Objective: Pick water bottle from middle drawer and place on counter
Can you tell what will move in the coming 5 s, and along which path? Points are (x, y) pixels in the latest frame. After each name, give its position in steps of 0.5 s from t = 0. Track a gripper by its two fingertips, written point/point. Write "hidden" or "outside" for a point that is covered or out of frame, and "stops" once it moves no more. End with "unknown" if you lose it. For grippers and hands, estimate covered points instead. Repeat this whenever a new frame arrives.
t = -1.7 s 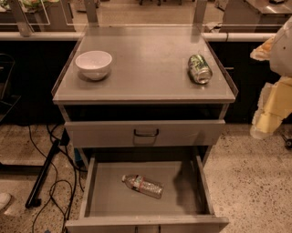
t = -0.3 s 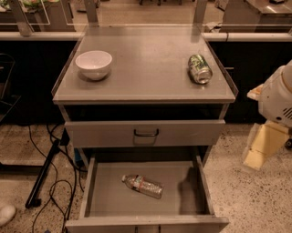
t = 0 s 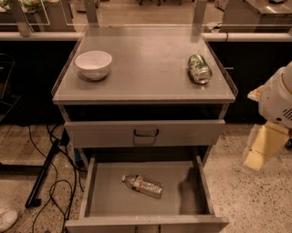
robot gripper: (248, 170)/(249, 96) (237, 182)/(236, 107) (219, 194)/(219, 120) (204, 202)/(206, 130) (199, 202)/(205, 133) (194, 199)/(205, 136) (189, 196)/(204, 139) (173, 199)/(190, 149) (168, 199)/(185, 152) (163, 199)/(180, 154) (157, 198)/(175, 156)

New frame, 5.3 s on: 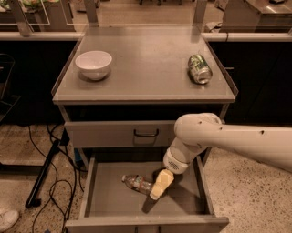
robot gripper: (154, 198)/(172, 157) (143, 200)/(163, 163) (141, 200)/(161, 165) (135, 199)/(156, 167) (131, 197)/(154, 167) (130, 197)/(154, 169) (128, 197)/(152, 172) (127, 199)/(152, 174) (130, 199)/(150, 177) (134, 198)/(148, 182) (137, 196)/(146, 185)

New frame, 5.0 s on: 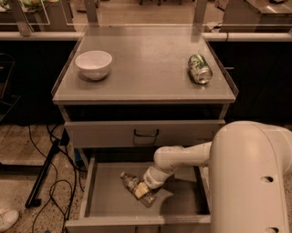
clear plastic water bottle: (139, 189) (139, 190) (142, 191) (152, 190) (158, 189) (164, 187) (174, 185) (175, 182) (178, 175) (178, 169) (180, 163)
robot gripper: (137, 196)/(146, 185) (139, 195)/(147, 185) (141, 196)/(150, 186) (152, 197)/(160, 186) (157, 196)/(166, 184) (162, 194)/(171, 182) (172, 192)/(181, 179) (173, 189)/(182, 177) (176, 182)/(185, 170) (177, 177)/(186, 164) (179, 171)/(188, 158)

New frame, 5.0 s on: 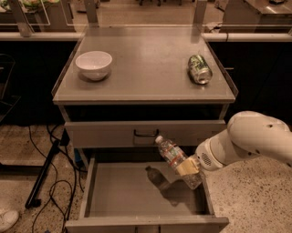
clear plastic water bottle: (180, 163) (184, 169) (182, 156) (184, 143) (187, 130) (190, 119) (193, 113) (197, 103) (196, 100) (197, 78) (195, 64)
robot gripper: (179, 171)/(188, 158) (183, 178)/(192, 164) (180, 166)/(190, 152) (182, 152)/(192, 138) (184, 139)/(194, 125) (186, 128)/(197, 114) (189, 122)/(200, 108) (193, 113)/(205, 99) (191, 109)/(204, 96) (191, 87)/(205, 74) (189, 73)/(203, 62)

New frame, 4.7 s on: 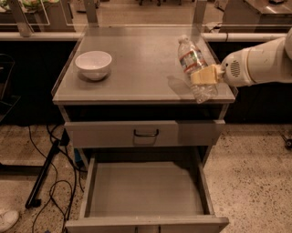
clear plastic water bottle: (197, 71) (194, 61) (191, 52) (188, 46) (182, 46) (177, 50) (176, 52) (179, 55) (188, 60) (186, 58) (188, 56)
robot gripper: (192, 79)/(205, 67) (188, 70)/(202, 60) (184, 60)/(200, 52) (182, 54)/(198, 46) (174, 55)/(191, 48) (167, 59)/(185, 54) (165, 62)/(183, 58) (168, 63)/(186, 61) (177, 66)/(194, 66) (175, 65)/(193, 65) (177, 62)/(194, 63)

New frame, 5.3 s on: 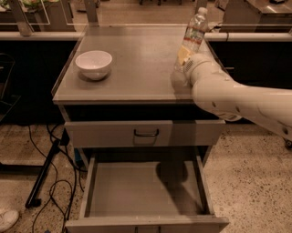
clear plastic water bottle: (191, 43) (193, 34) (193, 31) (185, 28) (180, 29) (177, 33) (174, 37) (171, 42) (169, 46) (167, 49) (169, 52)
robot gripper: (179, 51)/(197, 53) (180, 44)/(198, 46) (179, 40)/(198, 45) (172, 36)/(192, 42) (167, 37)/(188, 43) (164, 41)/(186, 47) (162, 45)/(183, 50) (159, 48)/(181, 54) (156, 52)/(178, 59) (154, 55)/(176, 62) (155, 58)/(177, 65)

